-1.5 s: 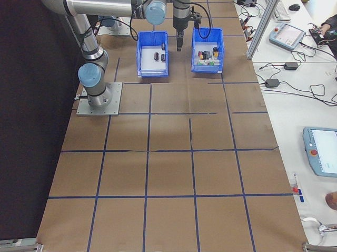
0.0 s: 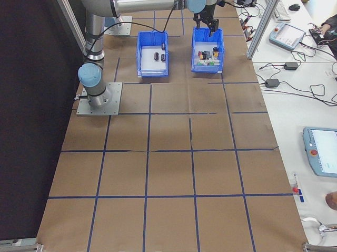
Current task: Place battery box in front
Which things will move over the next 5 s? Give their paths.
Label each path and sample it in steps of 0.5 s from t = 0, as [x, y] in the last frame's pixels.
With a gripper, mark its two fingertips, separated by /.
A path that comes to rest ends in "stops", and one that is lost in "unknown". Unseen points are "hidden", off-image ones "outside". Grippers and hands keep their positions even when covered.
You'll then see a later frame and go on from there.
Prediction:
blue bin with colorful buttons: [207, 50] [207, 50] [207, 50] [207, 50] [207, 50] [209, 51] [212, 50] [214, 51] [212, 64] [210, 77] [202, 82]
robot's left gripper: outside outside outside/[160, 3] [139, 9]/[152, 13] [134, 24]/[146, 27] [131, 34]/[143, 37] [129, 41]/[142, 43] [131, 43]/[144, 45] [134, 47]/[144, 48] [139, 50]/[141, 50] [142, 51]/[142, 51]
robot's right gripper: [198, 31]/[208, 39] [197, 27]/[211, 31] [194, 28]/[208, 31] [191, 33]/[204, 34] [192, 43]/[203, 42] [196, 44]/[200, 44] [199, 43]/[199, 43] [204, 43]/[204, 43] [208, 54]/[208, 54] [199, 70]/[199, 70] [183, 76]/[183, 76]

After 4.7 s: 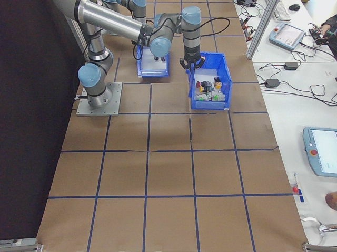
blue bin with colorful buttons: [209, 81] [198, 83] [189, 85] [187, 85] [186, 86] [184, 86] [182, 86] [181, 86] [181, 86] [181, 86] [174, 80]
blue bin with black batteries: [153, 54] [158, 47] [164, 40] [179, 38] [194, 36] [206, 39] [212, 47] [214, 51] [214, 53] stops
robot's left gripper: [141, 50]/[141, 50] [142, 49]/[142, 49] [150, 38]/[150, 38] [161, 28]/[161, 28] [179, 26]/[179, 26] [193, 35]/[193, 35] [200, 43]/[200, 43] [200, 48]/[201, 48] [195, 49]/[206, 48] [197, 44]/[210, 42] [196, 27]/[209, 27]
robot's right gripper: [193, 73]/[193, 73] [177, 76]/[177, 76] [171, 77]/[171, 77] [170, 78]/[170, 78] [168, 78]/[169, 78] [166, 78]/[166, 78] [164, 79]/[165, 79] [164, 79]/[165, 79] [164, 78]/[164, 78] [161, 77]/[162, 77] [153, 75]/[153, 75]

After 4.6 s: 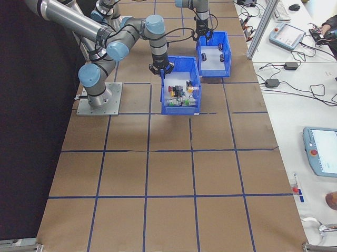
blue bin with colorful buttons: [181, 86] [173, 79] [165, 72] [161, 67] [159, 62] [158, 58] stops
robot's left gripper: [198, 43]/[211, 41] [196, 24]/[209, 25] [192, 7]/[200, 13] outside/[181, 5] outside outside stops
robot's right gripper: [161, 77]/[161, 77] [152, 74]/[152, 74] [149, 66]/[149, 66] [146, 59]/[146, 59] [146, 54]/[146, 54] [145, 50]/[146, 50] [143, 49]/[149, 48] [139, 49]/[152, 48] [143, 44]/[155, 42] [155, 37]/[168, 39] [169, 35]/[177, 43]

